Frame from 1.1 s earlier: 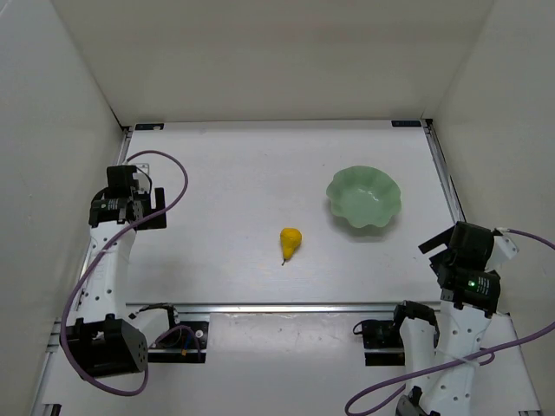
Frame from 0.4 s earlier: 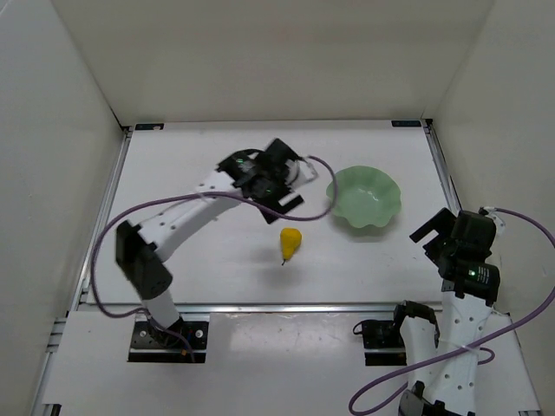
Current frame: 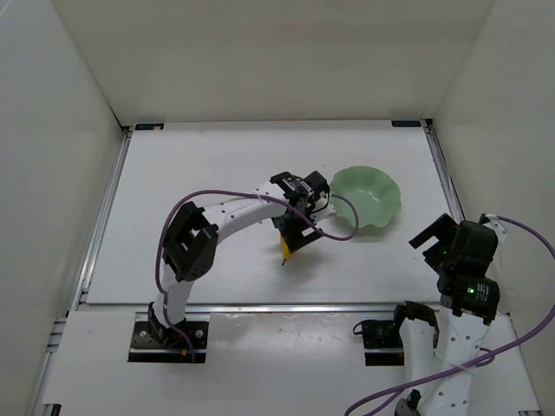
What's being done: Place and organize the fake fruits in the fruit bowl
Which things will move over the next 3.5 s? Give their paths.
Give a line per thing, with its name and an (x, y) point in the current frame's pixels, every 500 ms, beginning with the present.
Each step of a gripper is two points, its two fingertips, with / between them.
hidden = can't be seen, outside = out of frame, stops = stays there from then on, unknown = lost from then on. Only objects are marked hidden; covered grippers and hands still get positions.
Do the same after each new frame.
yellow pear: (290, 242) (293, 238) (301, 228) (318, 186) hidden (352, 195) stops
left gripper: (321, 232)/(301, 210) (318, 233)/(302, 215) (311, 221)/(300, 210) (337, 185)/(326, 172) (362, 183)/(347, 164) (364, 181)/(337, 145) (200, 188)/(169, 179) (181, 242)/(153, 232)
right gripper: (410, 244)/(425, 259) (410, 246)/(425, 260) (411, 246)/(426, 261) (418, 240)/(432, 257) (426, 231)/(441, 249) (420, 229)/(436, 246) (410, 236)/(426, 253) (405, 241)/(421, 257)

